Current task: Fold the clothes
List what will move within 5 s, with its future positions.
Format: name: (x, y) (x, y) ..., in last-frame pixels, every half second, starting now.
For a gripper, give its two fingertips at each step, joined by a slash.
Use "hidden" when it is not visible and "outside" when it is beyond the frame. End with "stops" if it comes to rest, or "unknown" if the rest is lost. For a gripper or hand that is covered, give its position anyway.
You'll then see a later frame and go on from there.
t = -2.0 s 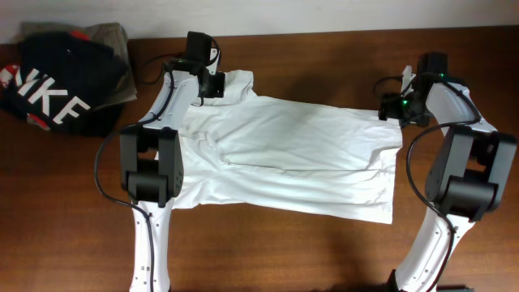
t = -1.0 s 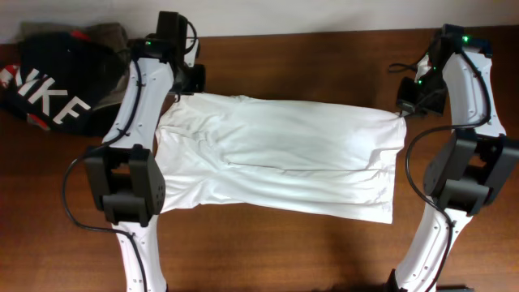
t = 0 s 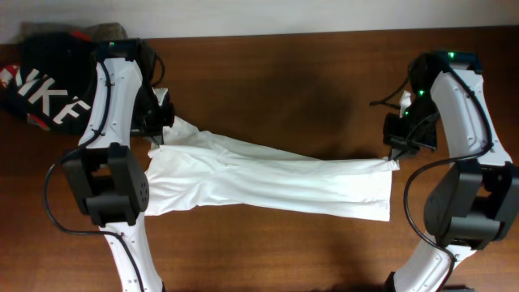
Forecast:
white t-shirt: (256, 178) (253, 179) (252, 179) (247, 178) (243, 176) (228, 176) (221, 176) (221, 176) (225, 176) (247, 174) (240, 174)
robot's left gripper: (163, 143)/(163, 143) (160, 176)/(160, 176) (151, 157)/(159, 156) (194, 159)/(194, 159) (175, 165)/(175, 165) (151, 174)/(151, 174) (112, 169)/(145, 150) stops
robot's right gripper: (391, 159)/(391, 159) (396, 180)/(396, 180) (385, 174)/(413, 180) (381, 181)/(381, 181) (369, 189)/(369, 189) (365, 165)/(367, 165) (367, 130)/(404, 140) (342, 157)/(372, 165) (330, 164)/(352, 172) (360, 171)/(360, 171) (334, 146)/(334, 146)

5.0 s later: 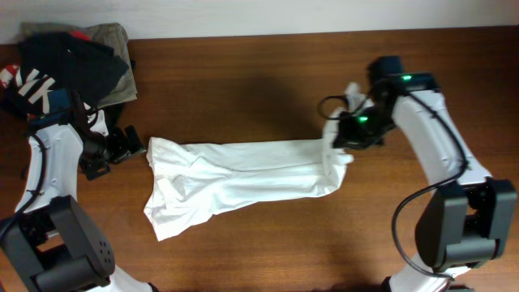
white t-shirt: (240, 174) (222, 178) (221, 179) (221, 179) (221, 179) (221, 179) (229, 178) (234, 178) stops
robot's right gripper: (334, 146)/(334, 146) (266, 163)/(266, 163) (238, 168)/(253, 165) (265, 160)/(275, 160) (216, 180)/(216, 179) (260, 129)/(263, 130) (278, 159)/(282, 160) (272, 173)/(277, 173) (261, 194)/(263, 194) (304, 200)/(304, 200) (349, 166)/(361, 170)

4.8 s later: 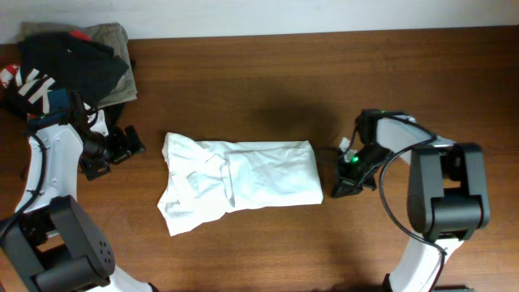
white t-shirt: (235, 178) (235, 178) (235, 178) (236, 178) (238, 176) (229, 170) (219, 164) (214, 161) (232, 167) (235, 169) (237, 170)
robot's left gripper: (111, 167)/(144, 148) (124, 163)/(155, 147) (144, 180)/(171, 166) (169, 181)/(191, 169) (181, 180)/(181, 180) (148, 140)/(148, 140) (196, 142)/(196, 142) (184, 133)/(184, 133) (233, 149)/(233, 149) (248, 167)/(251, 167) (228, 144)/(252, 148)
robot's right gripper: (332, 196)/(332, 196) (397, 123)/(429, 140) (427, 117)/(461, 135) stops

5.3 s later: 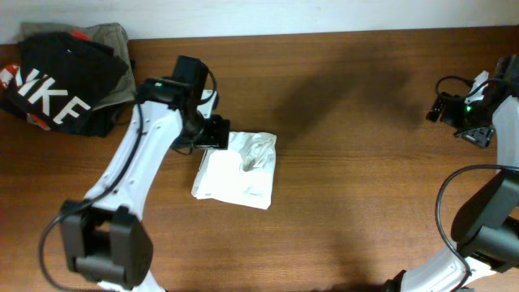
white t-shirt: (237, 170) (237, 170) (237, 170) (238, 171) (240, 174) (242, 177) (255, 176) (255, 176) (261, 177) (247, 157) (213, 119)
robot's left gripper: (194, 143)/(226, 144) (227, 156)/(227, 156) (248, 192)/(248, 192) (245, 194)/(254, 196) (267, 192)/(274, 195) (259, 165)/(268, 167) (278, 169)/(286, 172) (191, 128)/(223, 129) (218, 165)/(239, 164) (242, 164)/(248, 165) (199, 116)/(200, 116)

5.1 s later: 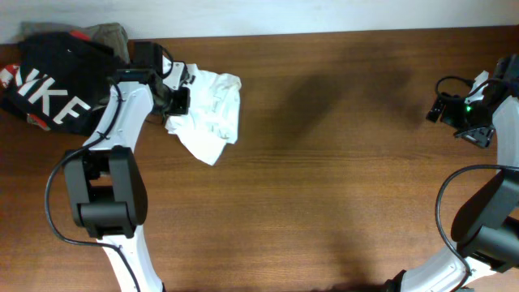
white t-shirt: (204, 109) (136, 52) (93, 53) (63, 66) (66, 68) (69, 71) stops
robot's left gripper: (183, 105)/(184, 105) (121, 43)/(123, 43) (57, 46)/(58, 46) (7, 93)/(43, 74) (27, 66)/(27, 66) (12, 25)/(12, 25) (94, 45)/(94, 45) (24, 8)/outside (32, 81)/(84, 62) (44, 78)/(94, 60) (45, 78)/(94, 60)
robot's right gripper: (428, 117)/(462, 135) (428, 117)/(462, 135) (428, 117)/(462, 135) (428, 117)/(462, 135) (428, 117)/(462, 135) (428, 117)/(462, 135) (428, 117)/(462, 135) (428, 117)/(462, 135) (424, 109)/(457, 128) (416, 99)/(448, 109) (426, 175)/(485, 178)

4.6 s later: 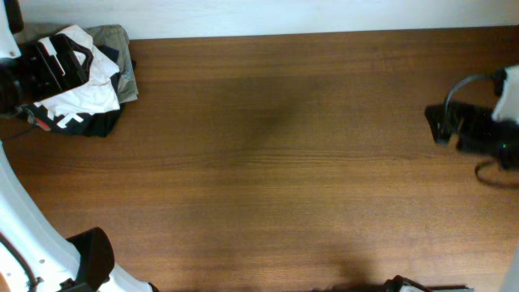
robot's left gripper: (45, 78)/(94, 60) (45, 78)/(94, 60) (45, 78)/(94, 60) (45, 77)/(94, 60) (45, 77)/(94, 60) (45, 78)/(94, 60) (45, 77)/(94, 60) (45, 77)/(94, 60) (72, 108)/(117, 90) (140, 170)/(183, 171) (143, 168)/(187, 177)
robot's right gripper: (427, 114)/(469, 121) (426, 177)/(486, 180) (391, 195)/(447, 176) (345, 183)/(387, 161) (362, 175)/(408, 164) (362, 172)/(406, 165) (356, 180)/(397, 174) stops

